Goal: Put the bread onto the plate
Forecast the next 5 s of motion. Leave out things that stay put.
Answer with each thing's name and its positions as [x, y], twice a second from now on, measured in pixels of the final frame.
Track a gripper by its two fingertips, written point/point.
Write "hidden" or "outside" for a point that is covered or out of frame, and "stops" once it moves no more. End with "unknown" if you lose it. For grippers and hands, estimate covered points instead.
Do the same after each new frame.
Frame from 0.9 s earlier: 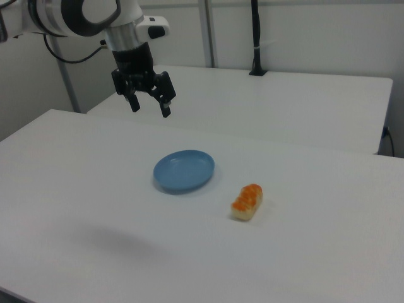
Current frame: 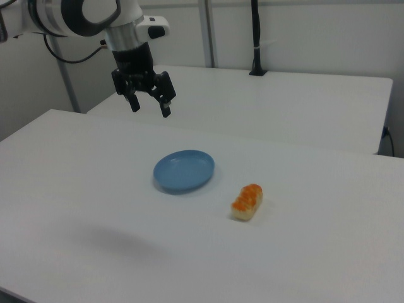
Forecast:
gripper: [167, 116]/[139, 111] [168, 117]/[140, 113] [170, 120]/[140, 117] [171, 120]/[141, 117] [176, 121]/[145, 119] [191, 119]/[159, 121] [212, 125]/[180, 127] [232, 154]/[203, 150] [247, 175]/[221, 170] [261, 195]/[234, 190] [262, 207]/[237, 202]

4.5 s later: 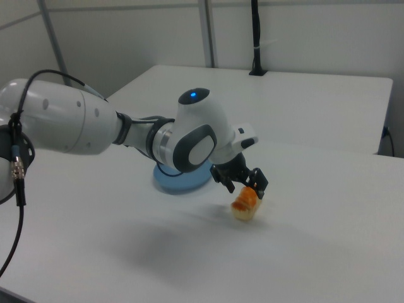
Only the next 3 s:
orange-topped bread roll: [247, 202] [240, 198] [233, 194] [220, 185] [204, 174] [189, 163] [185, 167]
gripper: [261, 196]/[234, 191] [262, 207]/[238, 202] [246, 205]/[233, 201] [202, 172]/[190, 169] [176, 162]/[166, 159] [186, 163]/[177, 159] [194, 165]/[177, 159]

